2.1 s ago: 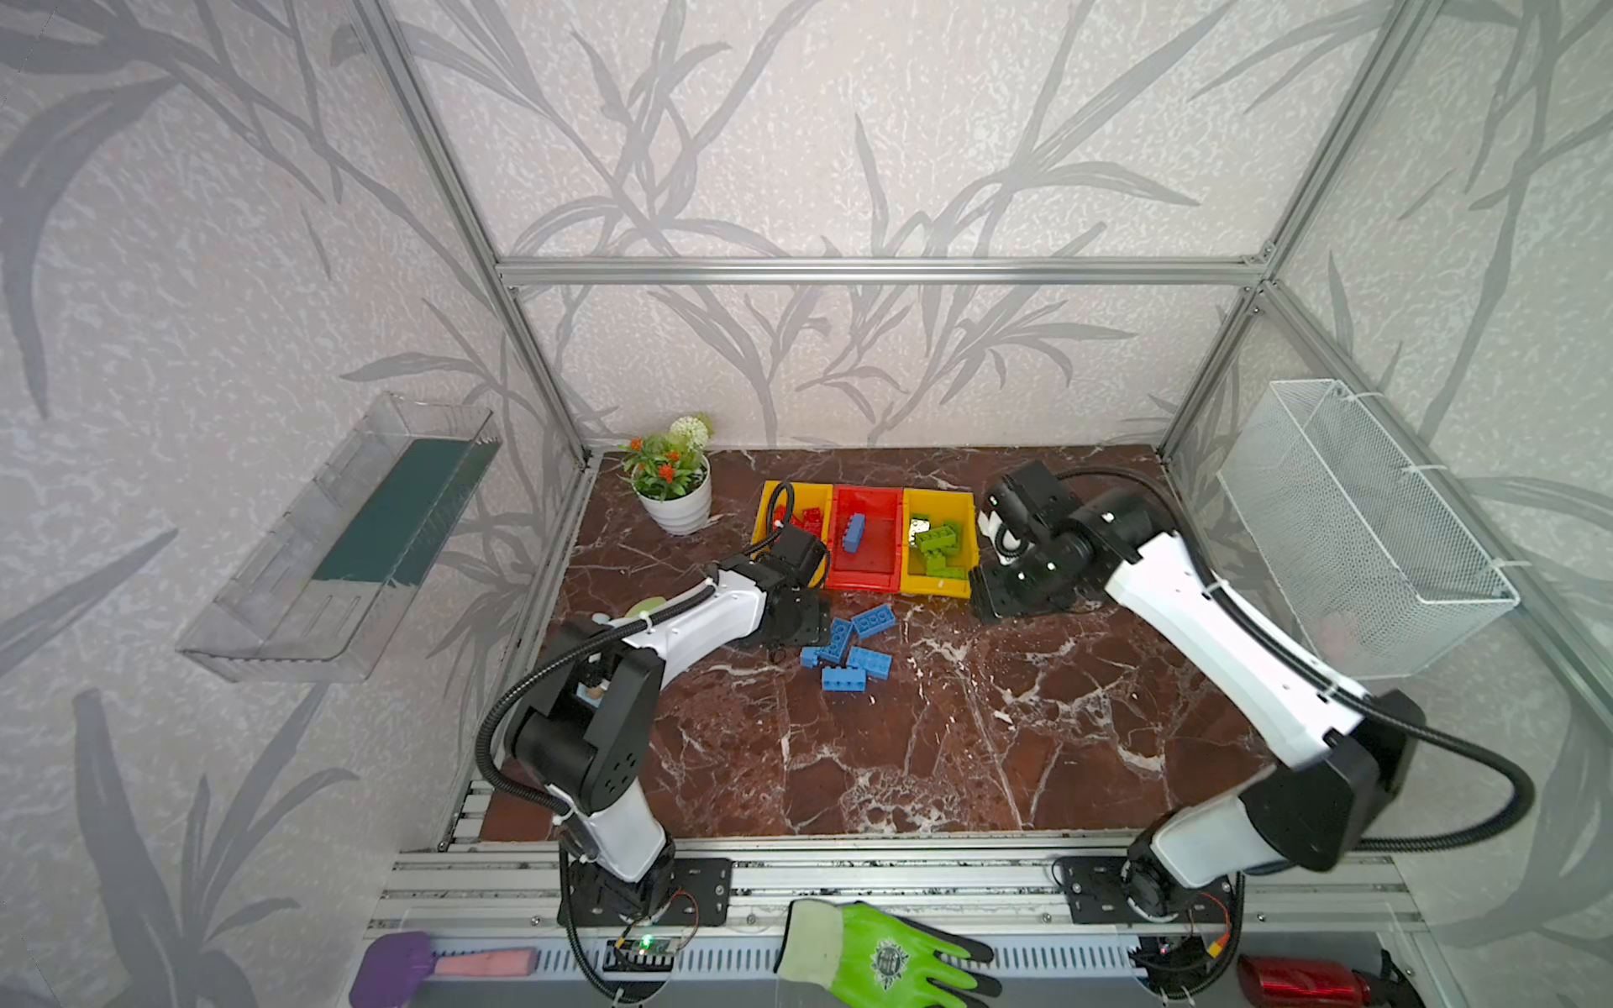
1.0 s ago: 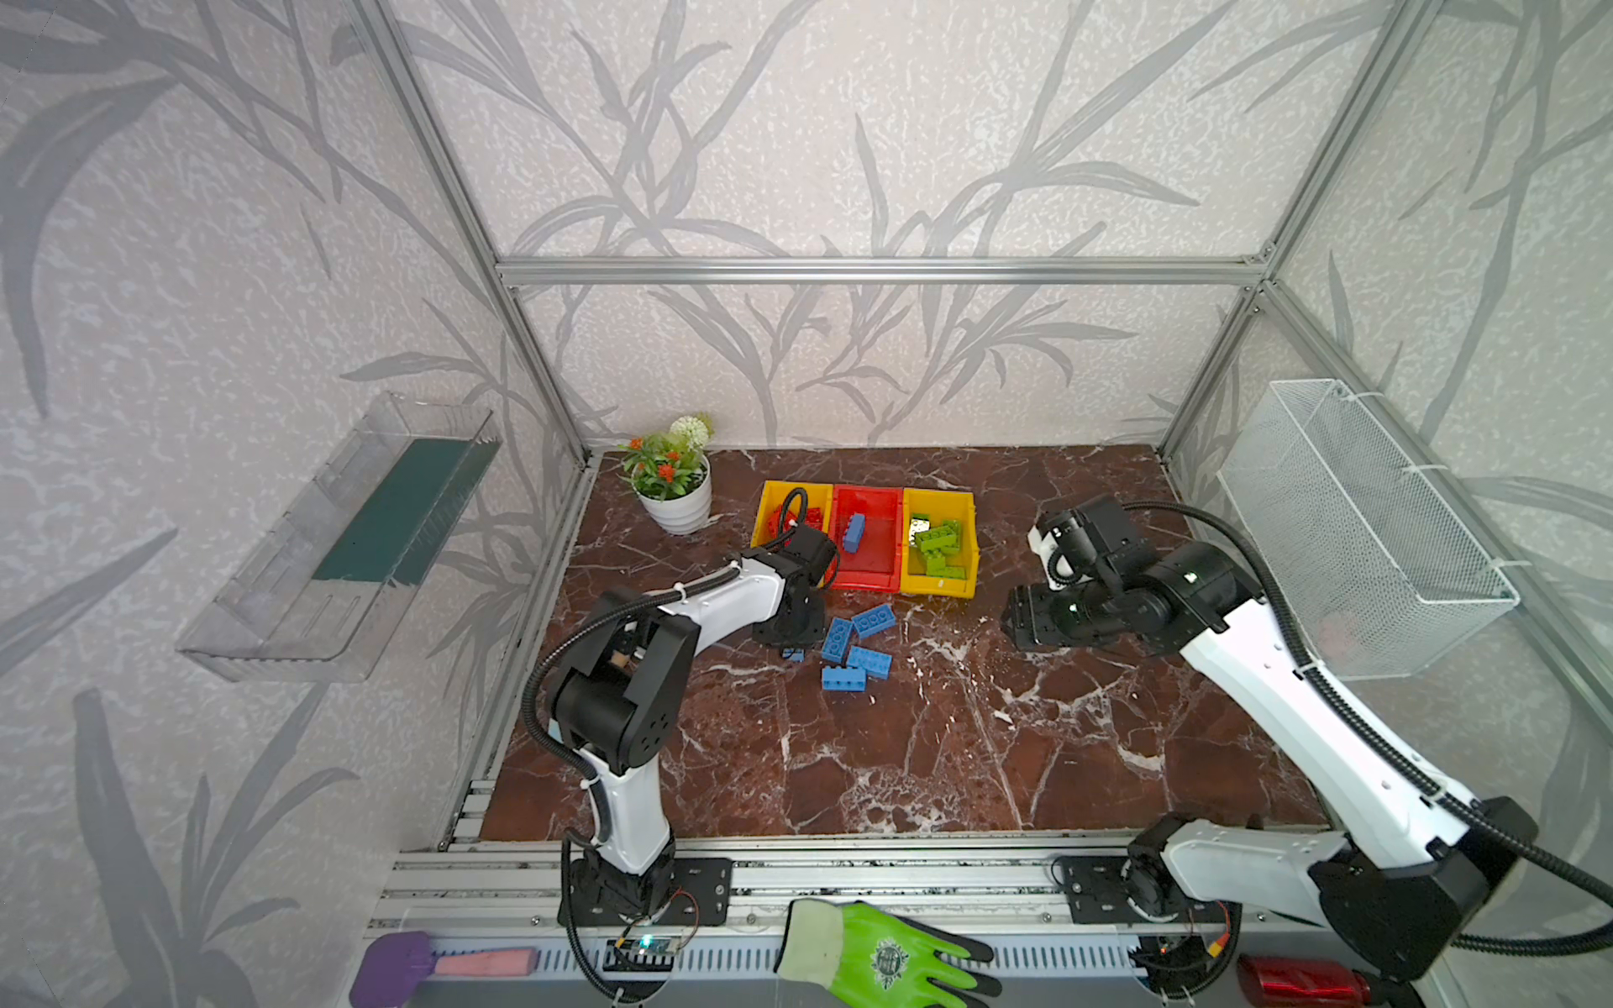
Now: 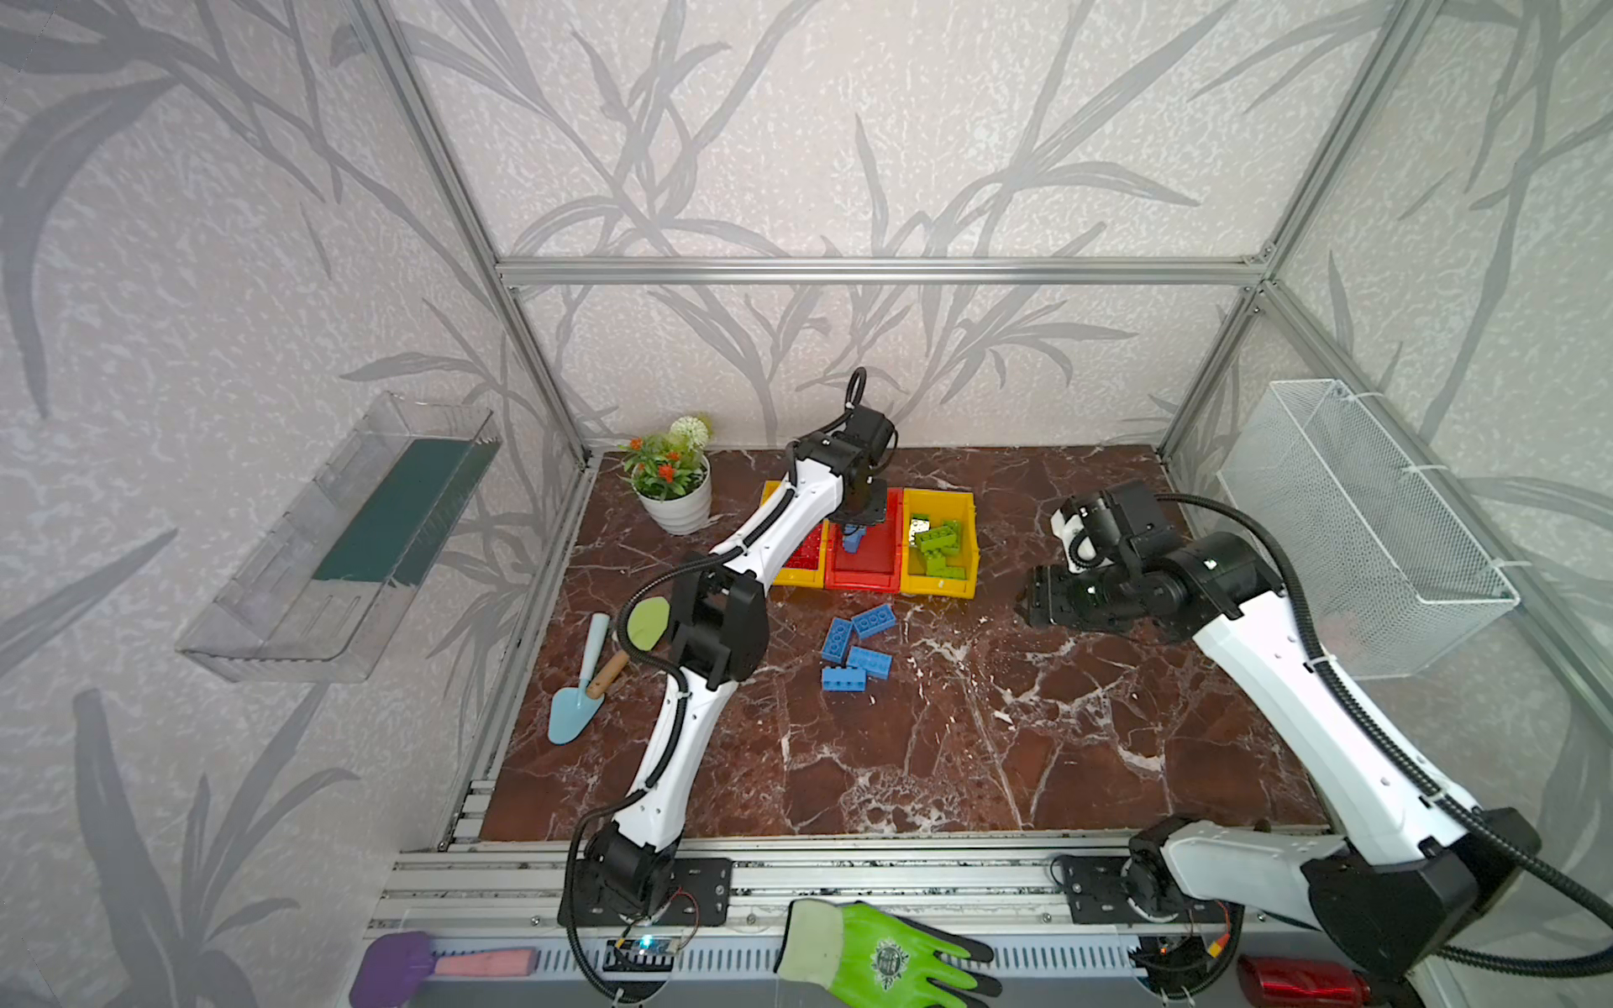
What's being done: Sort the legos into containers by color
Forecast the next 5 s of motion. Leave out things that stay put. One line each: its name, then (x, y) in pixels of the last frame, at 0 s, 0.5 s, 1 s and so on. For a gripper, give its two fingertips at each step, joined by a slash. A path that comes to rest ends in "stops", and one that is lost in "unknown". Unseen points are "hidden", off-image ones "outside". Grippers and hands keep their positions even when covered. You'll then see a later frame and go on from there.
blue lego brick: (837, 640) (837, 640) (837, 640) hidden hidden hidden hidden (836, 564) (846, 531) hidden hidden
robot's left gripper: (854, 514)/(869, 515) (852, 510)/(891, 515) (809, 568)/(847, 572) (809, 644)/(847, 648) (819, 638)/(853, 644) (813, 640)/(842, 644) (812, 638)/(829, 640) (834, 529)/(850, 531) (847, 513)/(878, 516) (836, 531)/(875, 534) (826, 600)/(866, 610)
robot's right gripper: (1016, 605)/(1065, 610) (1016, 602)/(1081, 609) (1001, 612)/(1067, 620) (996, 637)/(1059, 642) (1012, 647)/(1077, 656) (1009, 644)/(1075, 654) (996, 637)/(1061, 648) (986, 607)/(1050, 616) (999, 593)/(1065, 605) (998, 592)/(1064, 603) (1008, 634)/(1072, 642)

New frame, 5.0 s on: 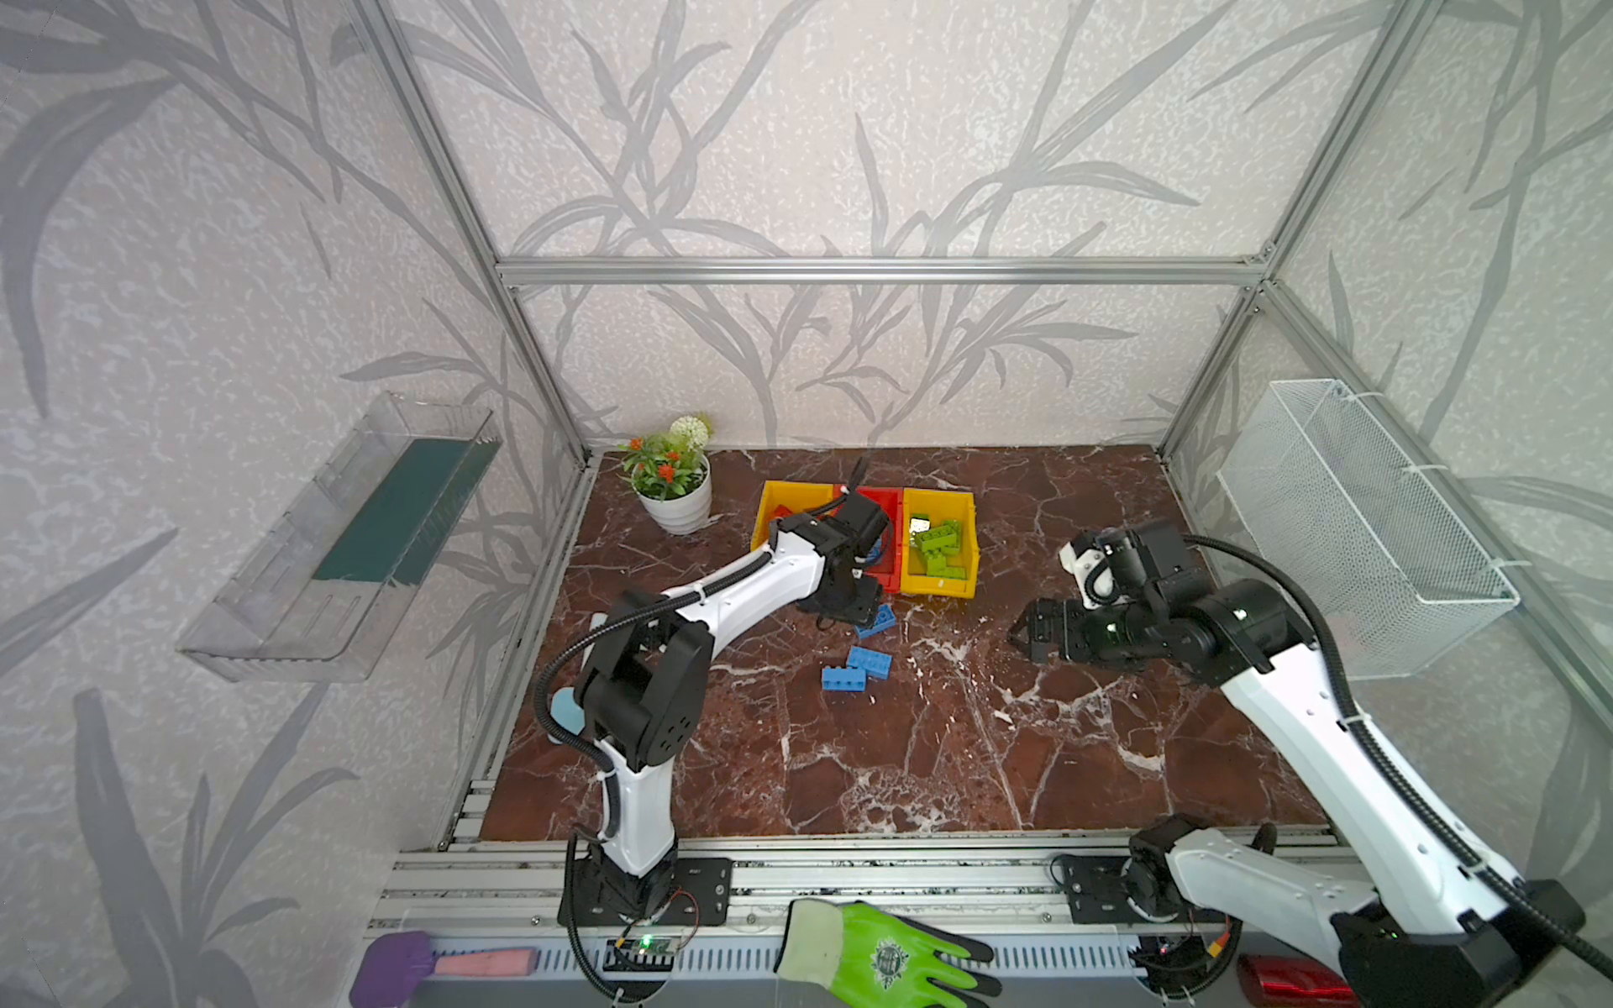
blue lego brick: (872, 620) hidden hidden (862, 638) (865, 582) (869, 543) stops
robot's left gripper: (827, 606)/(867, 617) (841, 610)/(879, 626) (861, 613)/(895, 630) (862, 631)/(877, 638) (867, 543)/(883, 549) (855, 516)/(890, 527) (830, 541)/(871, 551) (824, 637)/(885, 647) (836, 656)/(897, 661) (841, 663)/(892, 668) (850, 653)/(886, 657)
robot's right gripper: (1010, 637)/(1074, 646) (1034, 674)/(1101, 680) (1041, 671)/(1110, 680) (1026, 653)/(1093, 665) (1001, 631)/(1066, 642) (1007, 613)/(1071, 627) (1009, 610)/(1073, 623) (1015, 649)/(1076, 660) (1033, 674)/(1096, 684) stops

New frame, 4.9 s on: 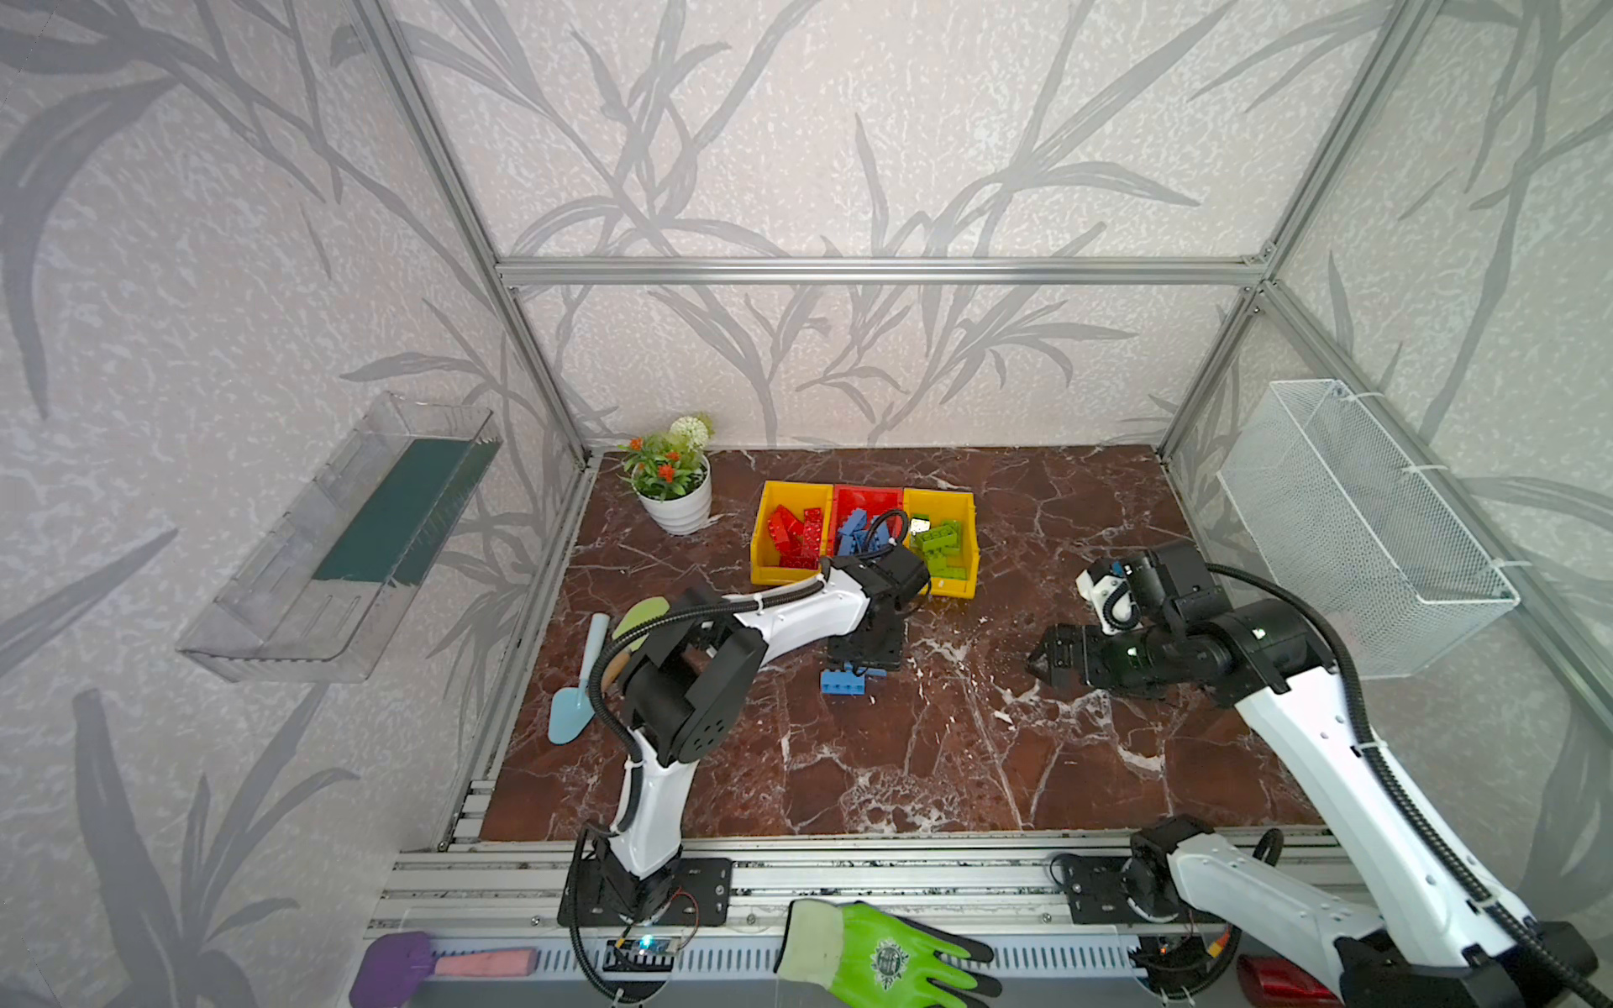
blue lego brick: (867, 665) (867, 579) (872, 534) (872, 532) (877, 529) (877, 529) (877, 529) (877, 529) (877, 529) hidden hidden
blue lego brick: (842, 680) (842, 680) (842, 680) (842, 680) (842, 680) hidden hidden (843, 678) (858, 634) (869, 577) (871, 539)
robot's left gripper: (850, 658)/(886, 662) (850, 569)/(888, 571) (842, 520)/(877, 520) (838, 517)/(894, 517) (793, 594)/(855, 589) (804, 685)/(868, 682) (813, 679)/(872, 678) (823, 679)/(863, 680) (839, 626)/(877, 629) (837, 528)/(873, 527) (840, 510)/(895, 506)
robot's right gripper: (1028, 666)/(1092, 677) (1014, 639)/(1077, 650) (1012, 616)/(1076, 627) (1014, 608)/(1079, 622) (1016, 633)/(1078, 646) (1019, 665)/(1081, 675) (1036, 683)/(1100, 692) (1034, 682)/(1099, 692) (1019, 654)/(1083, 665) (1002, 613)/(1065, 624) (1002, 597)/(1067, 609)

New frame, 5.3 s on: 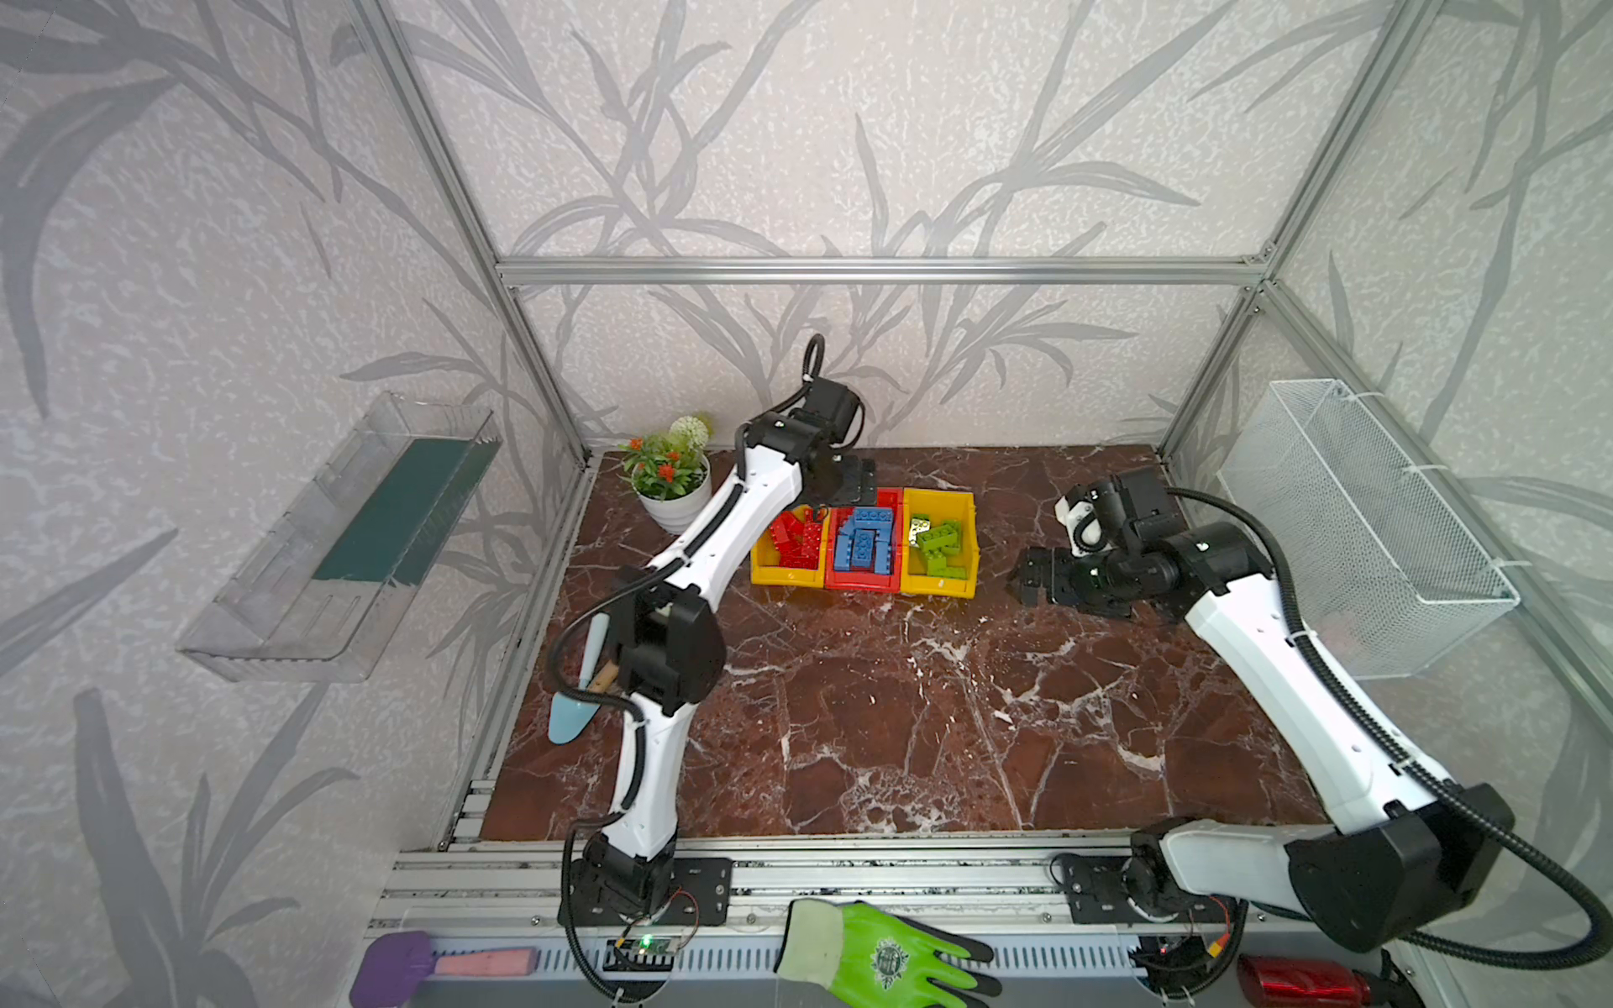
robot's left gripper: (804, 496)/(864, 493) (605, 603)/(676, 584) (589, 624)/(654, 602) (625, 611)/(686, 598) (631, 598)/(691, 587) stops
robot's right gripper: (1006, 585)/(1070, 596) (1044, 608)/(1112, 596) (1058, 597)/(1125, 593) (1031, 599)/(1090, 592) (1029, 587)/(1088, 579) (1029, 587)/(1088, 579) (1029, 587)/(1088, 578) (1029, 587)/(1088, 578) (1029, 587)/(1088, 578) (1045, 564)/(1109, 556) (1032, 593)/(1091, 586)

